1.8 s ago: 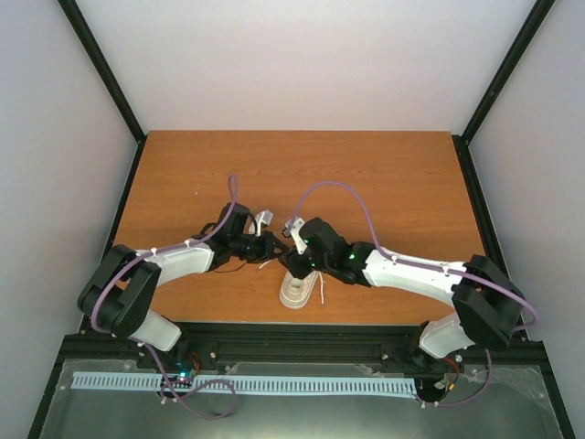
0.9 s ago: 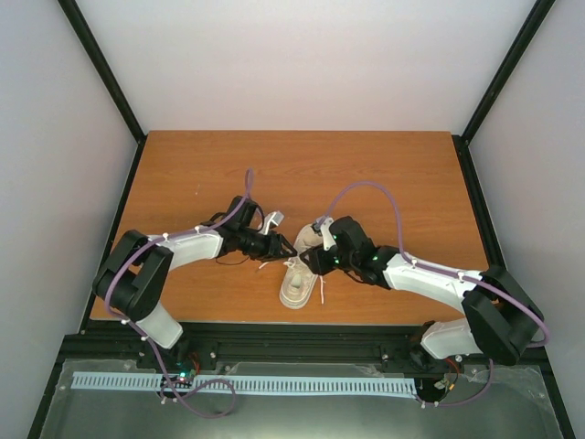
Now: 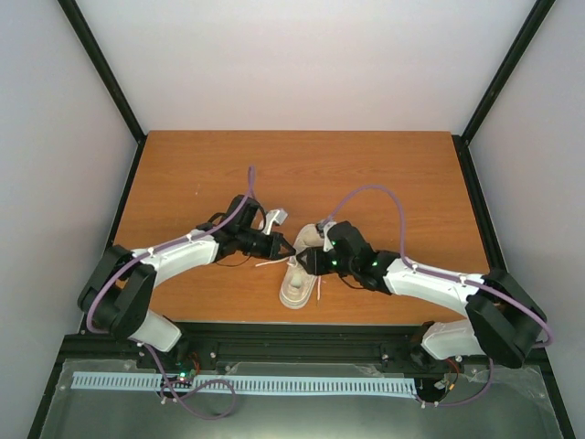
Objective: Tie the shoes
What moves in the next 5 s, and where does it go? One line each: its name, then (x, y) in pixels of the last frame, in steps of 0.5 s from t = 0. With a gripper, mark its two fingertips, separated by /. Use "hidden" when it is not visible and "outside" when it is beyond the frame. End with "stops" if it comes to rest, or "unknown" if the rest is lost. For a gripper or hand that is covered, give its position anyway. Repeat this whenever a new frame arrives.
robot's right gripper: (297, 257)/(310, 256) (297, 259)/(310, 255) (300, 261)/(313, 257) (305, 265)/(315, 260) (306, 265)/(312, 262) (307, 262)/(307, 262) (308, 267)/(315, 263) (309, 263)/(309, 263) (300, 259)/(300, 259) (296, 258)/(296, 258) (296, 257)/(296, 257)

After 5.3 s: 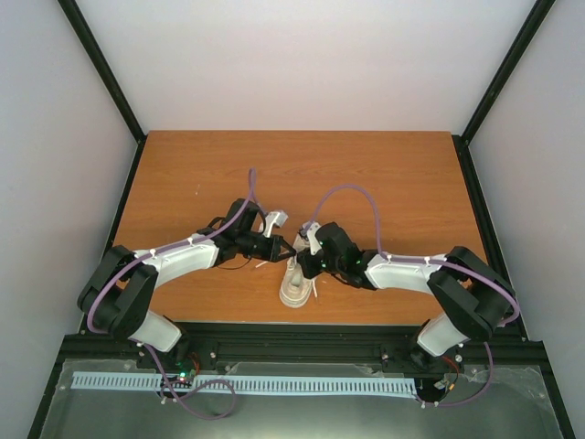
robot's left gripper: (295, 253)/(295, 253) (295, 257)/(297, 257) (282, 249)/(289, 249) (286, 255)/(291, 255) (289, 257)/(294, 256) (292, 256)/(297, 256) (292, 257)/(298, 256) (294, 256)/(299, 255) (296, 256)/(300, 255) (300, 255)/(300, 255) (295, 249)/(295, 249)

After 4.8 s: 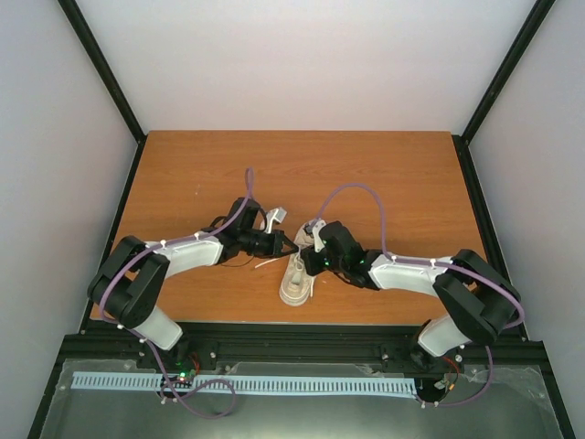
robot's left gripper: (298, 250)/(298, 250) (293, 249)/(293, 249) (293, 248)/(293, 248) (293, 248)/(293, 248) (287, 247)/(287, 247) (281, 245)/(281, 245) (273, 245)/(273, 245) (264, 245)/(264, 245) (249, 234)/(272, 231) (263, 243)/(279, 244) (287, 243)/(299, 256)
robot's right gripper: (300, 253)/(300, 253) (302, 252)/(306, 250) (288, 262)/(305, 253) (295, 265)/(298, 263) (307, 257)/(307, 257) (316, 257)/(316, 257) (322, 260)/(322, 260) (326, 266)/(326, 266) (316, 261)/(342, 255) (313, 267)/(332, 263) (333, 253)/(348, 258)

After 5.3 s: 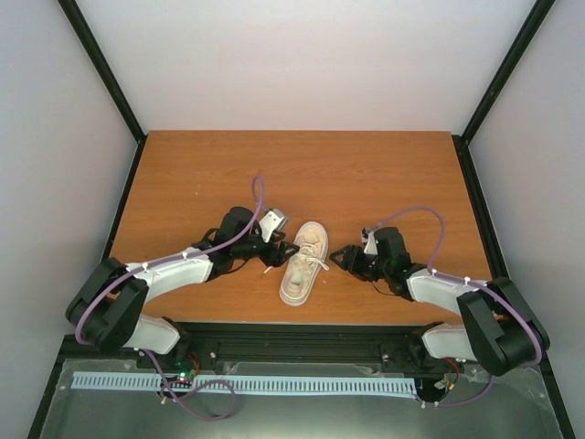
robot's left gripper: (285, 236)/(298, 248) (267, 230)/(283, 241) (261, 230)/(279, 240) (257, 238)/(275, 246) (263, 248)/(278, 252) (280, 245)/(291, 248) (289, 251)/(296, 252) (293, 253)/(299, 254) (295, 251)/(295, 251) (283, 246)/(283, 246) (277, 249)/(277, 249)
robot's right gripper: (331, 256)/(341, 263) (322, 260)/(330, 268) (320, 259)/(320, 259) (327, 260)/(327, 260) (341, 265)/(341, 265) (337, 252)/(356, 261) (314, 270)/(327, 268) (312, 272)/(322, 270) (322, 272)/(322, 272) (326, 270)/(326, 270) (327, 273)/(327, 273)

